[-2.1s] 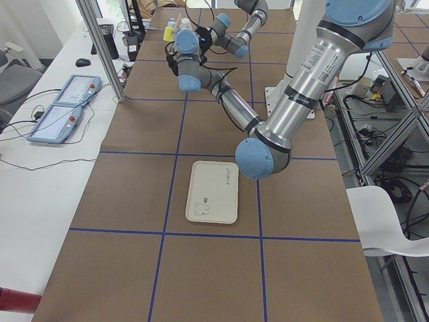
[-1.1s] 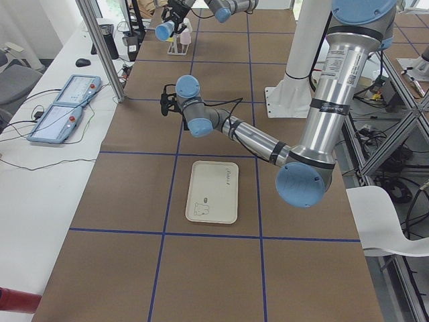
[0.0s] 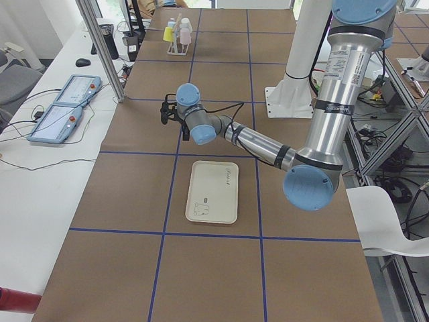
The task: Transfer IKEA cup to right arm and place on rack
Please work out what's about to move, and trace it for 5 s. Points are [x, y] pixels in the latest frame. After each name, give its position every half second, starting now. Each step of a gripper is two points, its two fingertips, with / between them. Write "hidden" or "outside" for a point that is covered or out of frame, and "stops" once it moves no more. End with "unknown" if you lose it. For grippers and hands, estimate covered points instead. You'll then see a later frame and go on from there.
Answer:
light blue cup: hidden hidden [168, 5] [169, 8] [170, 11] [171, 13] [171, 14] [171, 16] stops
robot's right gripper: outside outside outside outside/[162, 1] [170, 0]/[163, 3] [170, 2]/[163, 4] [170, 2]/[163, 5] [170, 3]/[163, 5] stops

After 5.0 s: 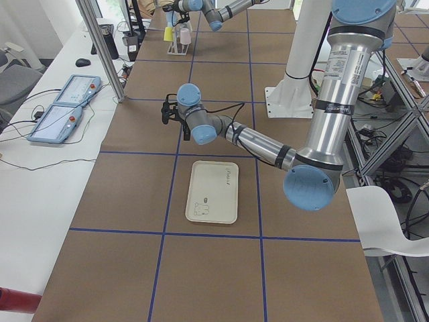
robot's left gripper: [186, 137]/[187, 119] [186, 136]/[187, 118] [186, 135]/[187, 117] [185, 134]/[186, 116] [182, 134]/[183, 116] [174, 142]/[177, 123] [168, 174]/[174, 155] [182, 216]/[189, 194] [201, 236]/[204, 212] [206, 238]/[211, 213] [203, 233]/[208, 208]
robot's right gripper: [171, 5]/[164, 8] [173, 5]/[163, 9] [170, 5]/[161, 8] [171, 12]/[161, 9] [174, 18]/[163, 9] [175, 20]/[168, 10] [178, 19]/[174, 13] [181, 14]/[179, 9] [185, 11]/[183, 6] [194, 6]/[192, 0] [209, 5]/outside

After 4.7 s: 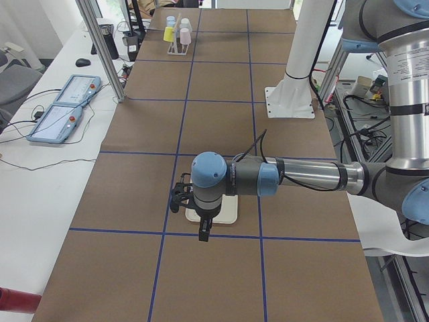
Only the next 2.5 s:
robot's right gripper: [201, 5]/outside [210, 4]/outside stops

